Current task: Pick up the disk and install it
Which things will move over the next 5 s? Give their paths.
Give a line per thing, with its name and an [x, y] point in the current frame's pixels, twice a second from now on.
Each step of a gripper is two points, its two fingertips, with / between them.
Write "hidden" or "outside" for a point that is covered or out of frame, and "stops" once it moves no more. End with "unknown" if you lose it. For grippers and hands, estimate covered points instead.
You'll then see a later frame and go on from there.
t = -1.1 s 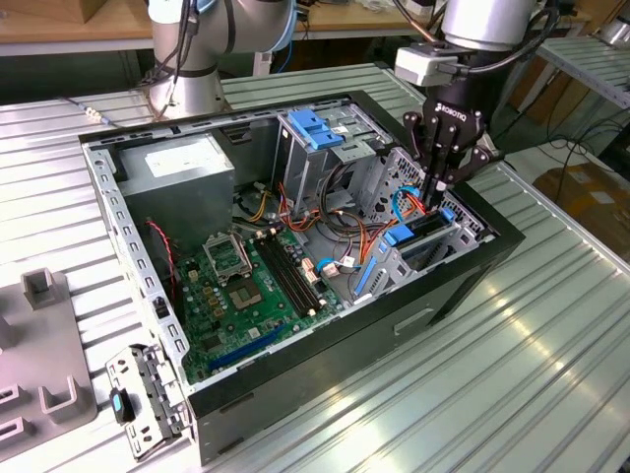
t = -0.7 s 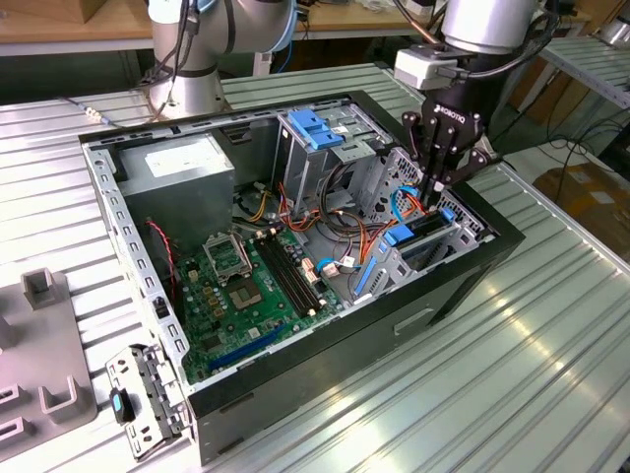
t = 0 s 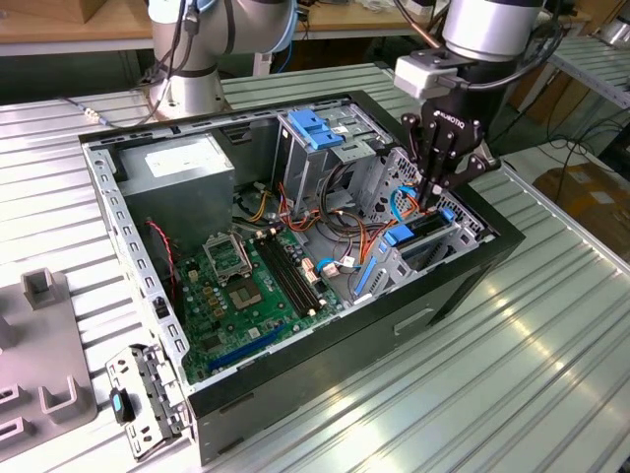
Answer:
gripper: [427, 199]/[430, 202] [425, 201]/[429, 203] [424, 203]/[428, 206] [426, 207]/[430, 210] stops

